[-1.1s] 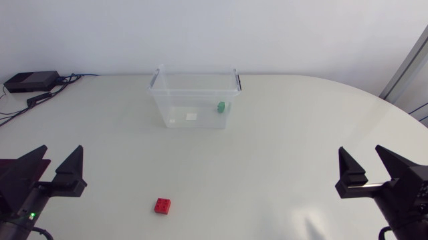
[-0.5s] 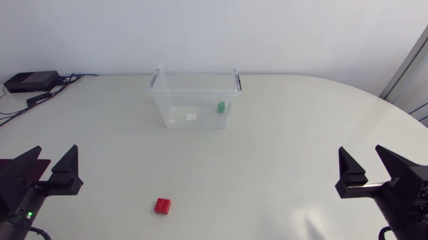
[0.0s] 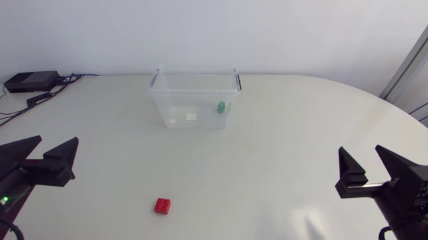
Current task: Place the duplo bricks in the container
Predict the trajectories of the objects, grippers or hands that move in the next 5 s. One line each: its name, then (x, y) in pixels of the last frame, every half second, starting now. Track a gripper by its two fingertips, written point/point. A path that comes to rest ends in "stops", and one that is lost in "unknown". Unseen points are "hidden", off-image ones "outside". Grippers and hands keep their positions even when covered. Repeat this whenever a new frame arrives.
red duplo brick: (163, 206) (163, 206) (163, 206) (163, 206) (163, 206) (163, 206) (163, 206) (162, 206) (162, 206) (164, 193) (170, 153)
robot's left gripper: (45, 140)/(84, 143) (68, 154)/(103, 162) (104, 182)/(133, 197) (129, 187)/(157, 203) (144, 194)/(170, 211) (149, 197)/(175, 211) (146, 197)/(173, 210) (147, 200)/(172, 213) (154, 208)/(166, 214) (161, 209)/(170, 214) (165, 157)/(174, 160)

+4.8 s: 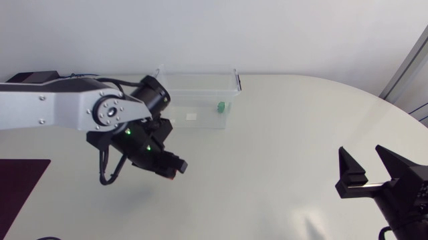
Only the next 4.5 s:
red duplo brick: (169, 171) (173, 125) (179, 78) (181, 65) (189, 62) hidden (191, 115) stops
robot's left gripper: (164, 176)/(173, 180) (168, 130)/(178, 133) (173, 78)/(183, 80) (177, 70)/(187, 72) (186, 68)/(195, 70) (191, 70)/(200, 72) (178, 67)/(201, 71) (156, 54)/(183, 57) (119, 57)/(151, 60) (78, 83)/(115, 88)

